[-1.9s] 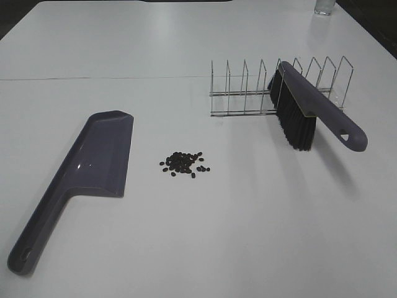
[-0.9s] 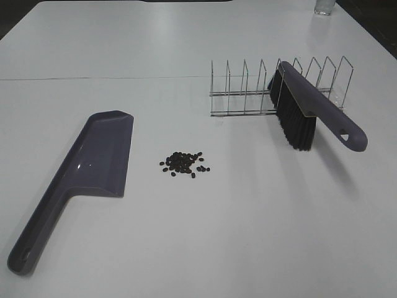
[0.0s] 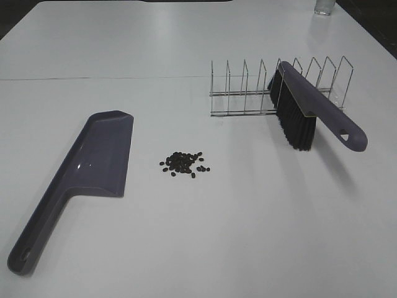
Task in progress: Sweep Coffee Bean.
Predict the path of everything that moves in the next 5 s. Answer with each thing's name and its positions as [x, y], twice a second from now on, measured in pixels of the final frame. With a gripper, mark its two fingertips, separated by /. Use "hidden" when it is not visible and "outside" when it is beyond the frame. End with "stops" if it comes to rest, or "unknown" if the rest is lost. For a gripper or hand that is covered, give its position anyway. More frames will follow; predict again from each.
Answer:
left gripper: outside outside outside outside outside outside outside [43, 203]/[0, 199] [64, 216]/[1, 211] [68, 220]/[8, 217] [71, 209]/[25, 206]

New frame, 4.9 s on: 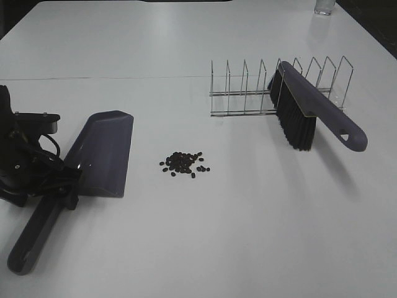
purple-grey dustpan: [79, 179] [75, 176] [73, 175] [73, 173] [72, 176] [68, 183] [67, 186] stops
left gripper: [72, 209]/[22, 207] [64, 204]/[40, 199] [62, 202]/[40, 198] [61, 203]/[39, 200] [60, 206]/[38, 202] [56, 215]/[33, 212] [54, 219]/[32, 215] [54, 220]/[32, 217] stops
right gripper: outside outside outside outside outside outside outside [330, 66]/[372, 65] [293, 88]/[337, 86] [294, 100]/[328, 96] [296, 113]/[319, 107]

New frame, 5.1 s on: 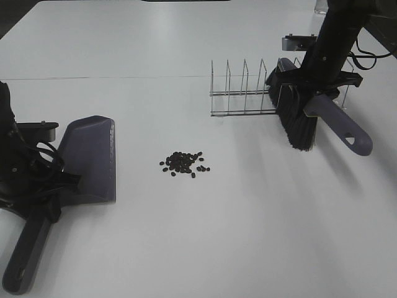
purple-grey dustpan: [67, 188] [80, 194] [94, 197] [95, 197] [90, 194] stops
purple-grey brush with black bristles: [311, 109] [334, 103] [340, 107] [325, 128] [308, 145] [292, 149] [252, 155] [203, 170] [152, 168] [135, 156] [153, 140]
pile of dark coffee beans: [183, 163] [183, 163] [183, 163] [183, 163] [183, 163] [183, 163] [183, 163] [179, 165] hidden [105, 163] [102, 164]
left gripper: [55, 222]/[32, 219] [66, 228]/[42, 224] [80, 230]/[56, 225] [80, 228]/[57, 222] [73, 225]/[51, 217] [70, 222]/[48, 213] stops
right gripper: [296, 116]/[317, 110] [317, 113]/[341, 106] [321, 120]/[346, 112] [304, 140]/[328, 131] [287, 152]/[309, 143] [272, 156]/[293, 146] [235, 164]/[254, 155] [186, 178]/[207, 171] [134, 170]/[160, 169] [121, 156]/[149, 158] [138, 143]/[165, 140]

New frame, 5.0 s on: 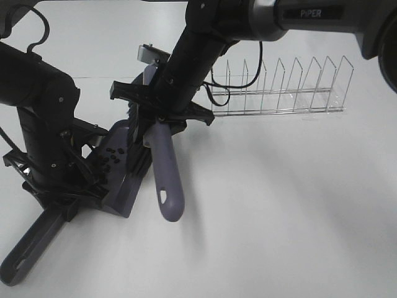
purple-grey dustpan: [89, 191] [89, 191] [89, 192] [89, 194] [89, 195] [89, 196] [89, 198] stops
purple-grey brush with black bristles: [153, 140] [214, 134] [231, 125] [250, 131] [270, 138] [283, 140] [277, 128] [271, 116] [264, 107] [259, 101] [259, 97]
pile of dark coffee beans: [102, 164] [102, 164] [102, 165] [102, 166] [101, 167] [101, 168] [100, 169] stops
left gripper: [70, 222]/[48, 213] [70, 222]/[48, 213] [71, 223]/[48, 214] [71, 224]/[48, 216] [71, 226]/[48, 218] [71, 228]/[48, 220] [71, 231]/[48, 222] [70, 233]/[47, 225] stops
right gripper: [138, 143]/[165, 140] [198, 143]/[222, 134] [216, 136]/[239, 127] [235, 142]/[258, 133] [253, 147]/[276, 139] [267, 149]/[290, 141] [262, 137]/[285, 131] [257, 124]/[280, 120] [252, 114]/[275, 112] [247, 107]/[270, 107] [239, 89]/[272, 92]

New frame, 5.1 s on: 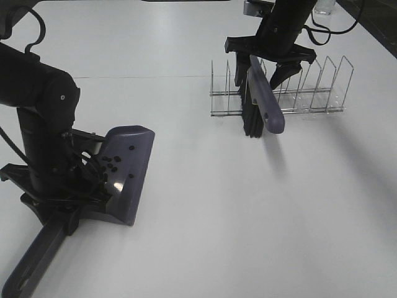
purple-grey dustpan: [89, 201] [108, 179] [115, 169] stops
pile of dark coffee beans: [99, 171] [115, 157] [120, 153] stops
left gripper: [70, 235]/[47, 226] [93, 211]/[71, 204] [101, 197]/[77, 191] [103, 182]/[63, 173] [69, 138]/[25, 135] outside outside outside outside outside outside
right gripper: [238, 86]/[272, 89] [241, 60]/[278, 63] [246, 34]/[285, 39] [266, 42]/[309, 45] [302, 66]/[348, 66] [355, 91]/[396, 91] outside outside outside outside outside

